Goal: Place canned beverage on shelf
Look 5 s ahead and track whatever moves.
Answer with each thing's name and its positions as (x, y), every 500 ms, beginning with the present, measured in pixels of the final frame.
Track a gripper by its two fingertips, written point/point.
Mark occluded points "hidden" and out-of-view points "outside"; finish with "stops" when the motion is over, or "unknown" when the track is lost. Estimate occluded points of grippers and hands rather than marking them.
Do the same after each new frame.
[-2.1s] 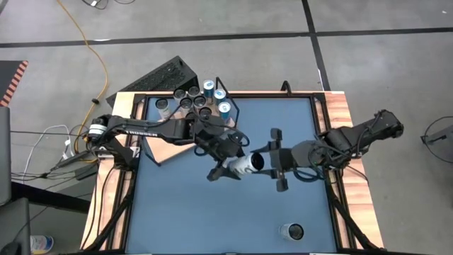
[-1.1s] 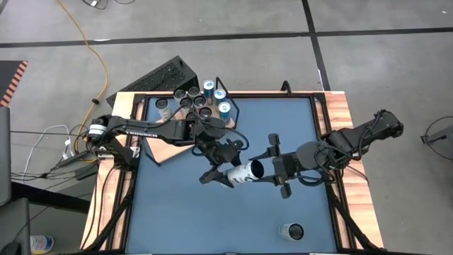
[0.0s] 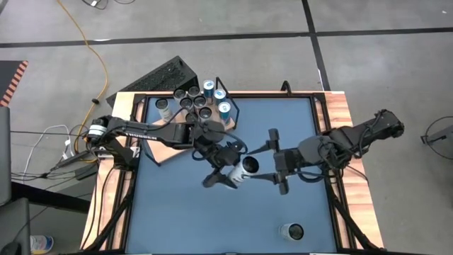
silver can with black lid: (243, 171) (246, 161) (246, 151) stops
robot's left gripper: (245, 177)/(237, 189) (248, 159)/(246, 173) (247, 147)/(248, 162) (247, 151)/(248, 165) (245, 150)/(246, 164) (242, 146)/(244, 161) stops
robot's right gripper: (250, 173)/(248, 152) (250, 149)/(257, 129) (264, 162)/(273, 143) (271, 171)/(279, 151) (261, 177)/(264, 155) (259, 167)/(260, 145) (253, 161)/(250, 140) (247, 157)/(244, 137) (241, 161)/(238, 141) (241, 156)/(238, 137) (241, 154)/(239, 140)

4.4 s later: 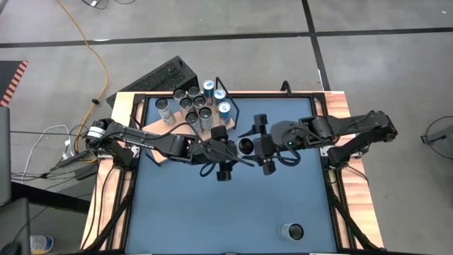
silver can with black lid: (244, 151) (245, 153) (247, 155) (248, 157) (226, 161) (212, 173) (231, 172) stops
robot's left gripper: (238, 145)/(240, 159) (239, 145)/(240, 159) (239, 157)/(236, 175) (217, 145)/(215, 164) (193, 134)/(196, 155) (181, 141)/(183, 162) (187, 150)/(189, 170) (190, 154)/(193, 173) (191, 154)/(194, 173) (192, 153)/(195, 172) (202, 149)/(205, 167)
robot's right gripper: (242, 156)/(239, 137) (241, 154)/(239, 141) (243, 160)/(240, 146) (248, 162)/(246, 149) (227, 165)/(224, 153) (214, 176)/(210, 165) (229, 177)/(225, 166) (227, 173)/(223, 162) (228, 175)/(224, 161) (229, 177)/(223, 160) (252, 178)/(245, 159)

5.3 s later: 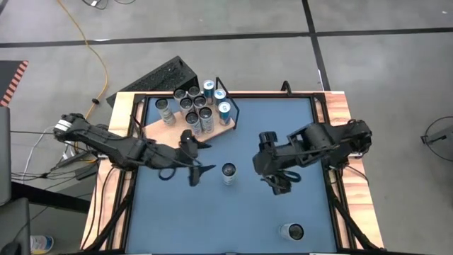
silver can with black lid: (229, 174) (229, 174) (229, 174) (227, 174) (223, 174) (198, 160) (176, 141) (174, 130) (173, 131) (171, 128) (171, 127)
robot's left gripper: (212, 147)/(215, 165) (229, 153)/(234, 171) (230, 156)/(236, 173) (231, 161)/(236, 177) (231, 163)/(235, 175) (199, 149)/(205, 160) (171, 124)/(178, 134) (172, 118)/(178, 128) (171, 117)/(176, 126) (169, 114)/(175, 123) (170, 113)/(177, 125)
robot's right gripper: (262, 177)/(258, 157) (272, 180)/(269, 159) (272, 182)/(269, 161) (272, 181)/(269, 160) (272, 181)/(269, 160) (272, 182)/(269, 160) (272, 182)/(269, 160) (272, 181)/(268, 160) (272, 182)/(269, 160) (270, 177)/(267, 155) (270, 177)/(267, 155)

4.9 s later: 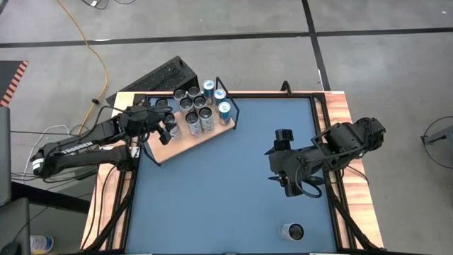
silver can with black lid: (292, 232) (292, 232) (292, 232) (292, 232) (292, 232) (292, 232) (292, 232) (292, 232) hidden (276, 216) (256, 204)
robot's left gripper: (170, 114)/(177, 124) (169, 112)/(178, 125) (169, 108)/(177, 122) (167, 105)/(173, 120) (171, 112)/(176, 129) (180, 118)/(184, 134) (181, 118)/(185, 135) (182, 119)/(185, 136) (182, 121)/(186, 137) (182, 122)/(185, 138) (193, 140)/(191, 156)
robot's right gripper: (270, 176)/(267, 155) (270, 177)/(267, 156) (270, 177)/(267, 156) (283, 214)/(282, 194) (288, 237)/(289, 217) (292, 242)/(291, 222) (293, 239)/(293, 218) (294, 243)/(294, 222) (295, 234)/(294, 221) (283, 220)/(281, 208) (262, 203)/(255, 194)

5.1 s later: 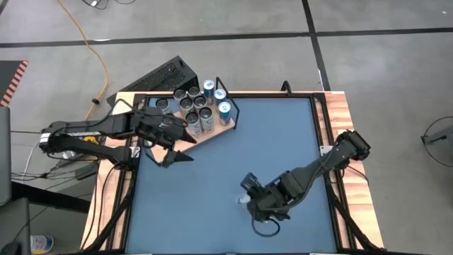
silver can with black lid: (251, 201) (235, 201) (223, 199) (220, 194) (217, 195) (229, 187) (236, 195) (236, 226) (239, 229) stops
robot's left gripper: (197, 143)/(194, 159) (217, 170)/(205, 183) (224, 186)/(211, 196) (225, 199)/(209, 206) (227, 197)/(218, 203) (231, 191)/(221, 199) (235, 182)/(224, 193) (229, 183)/(223, 191) (222, 199)/(213, 210) (235, 211)/(219, 225) (246, 215)/(230, 226)
robot's right gripper: (257, 202)/(249, 194) (245, 202)/(236, 195) (237, 199)/(228, 191) (233, 195)/(224, 187) (233, 196)/(223, 186) (245, 190)/(239, 175) (255, 191)/(250, 175) (262, 188)/(260, 171) (276, 221)/(275, 205) (277, 226)/(275, 209) (285, 233)/(283, 216)

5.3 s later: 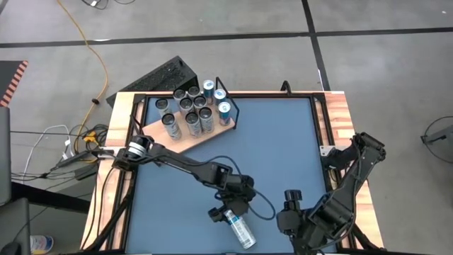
silver can with black lid: (240, 229) (241, 229) (243, 229) (245, 229) (249, 226) (248, 201) (239, 189) (235, 189) stops
robot's left gripper: (246, 214)/(231, 226) (253, 211)/(238, 223) (250, 223)/(236, 234) (248, 219)/(235, 230) (247, 216)/(241, 226) (260, 197)/(258, 212) (237, 177)/(239, 192) (235, 184)/(237, 199) stops
robot's right gripper: (284, 232)/(282, 215) (284, 232)/(282, 215) (292, 239)/(289, 222) (293, 241)/(290, 224) (288, 237)/(285, 219) (297, 241)/(298, 222) (274, 222)/(273, 204) (248, 198)/(244, 176) (247, 201)/(241, 178) (243, 200)/(237, 179) (242, 196)/(238, 182)

